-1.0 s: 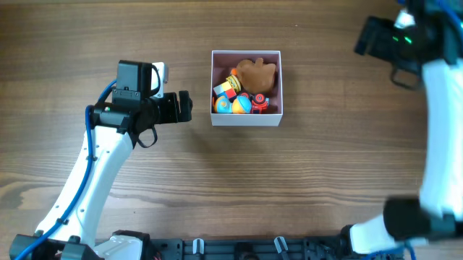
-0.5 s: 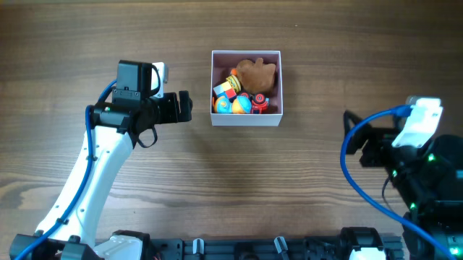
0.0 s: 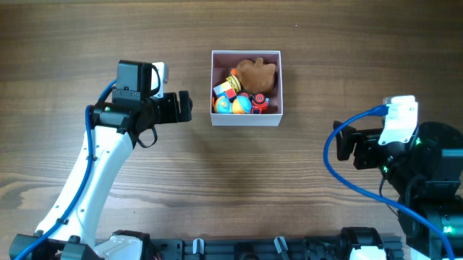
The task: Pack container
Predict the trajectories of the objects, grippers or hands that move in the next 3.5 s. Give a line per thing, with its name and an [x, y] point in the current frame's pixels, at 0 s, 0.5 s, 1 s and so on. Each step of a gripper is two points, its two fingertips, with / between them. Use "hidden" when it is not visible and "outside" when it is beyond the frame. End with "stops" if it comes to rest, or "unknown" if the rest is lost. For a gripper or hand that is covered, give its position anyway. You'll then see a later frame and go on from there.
robot's left gripper: [157, 105]/[191, 104] [157, 106]/[191, 104] [157, 105]/[191, 104] [157, 105]/[191, 104] [157, 108]/[191, 107] [145, 107]/[183, 113] [117, 128]/[158, 132] [121, 131]/[159, 133]
robot's right gripper: [337, 123]/[380, 118] [328, 129]/[372, 118] [318, 138]/[358, 127] stops

